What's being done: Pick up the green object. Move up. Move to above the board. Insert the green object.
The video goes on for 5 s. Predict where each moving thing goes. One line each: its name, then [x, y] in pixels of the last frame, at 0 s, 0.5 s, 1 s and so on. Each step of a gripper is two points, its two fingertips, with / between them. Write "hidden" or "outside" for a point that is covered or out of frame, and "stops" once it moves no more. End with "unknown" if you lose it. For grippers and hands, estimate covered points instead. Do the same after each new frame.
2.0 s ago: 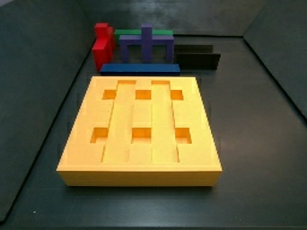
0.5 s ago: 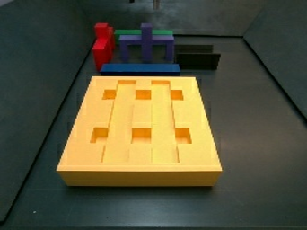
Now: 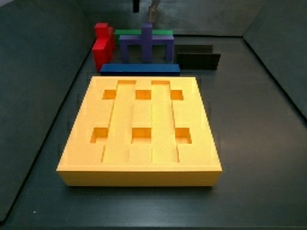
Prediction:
green rectangular block: [144, 37] [144, 37] [144, 37] [144, 37] [144, 37] [144, 37] [144, 37] [143, 37] [143, 35] [142, 31] [143, 14]
robot gripper: [136, 12]/[152, 22] [140, 11]/[150, 22] [141, 12]/[146, 23] [142, 16]/[142, 27] [141, 28]/[140, 39] [140, 32]/[140, 42] [140, 35]/[140, 41] [139, 35]/[139, 40] [139, 34]/[139, 39] [138, 29]/[138, 34] [139, 12]/[139, 17]

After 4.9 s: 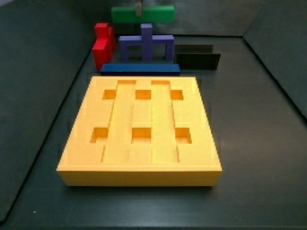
green rectangular block: [143, 14] hidden hidden hidden hidden hidden hidden hidden [125, 34] [112, 68] [115, 87]
robot gripper: [139, 12]/[139, 17] outside outside outside outside outside outside outside [109, 31]/[143, 32] [96, 68]/[126, 69] [100, 87]/[128, 88]

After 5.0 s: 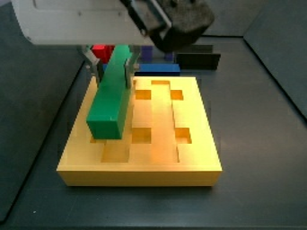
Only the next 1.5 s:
green rectangular block: [115, 87] [111, 105] [111, 111] [118, 110]
robot gripper: [100, 87]/[128, 88] [98, 105]/[125, 107] [98, 111]/[124, 112] [104, 110]/[130, 111]

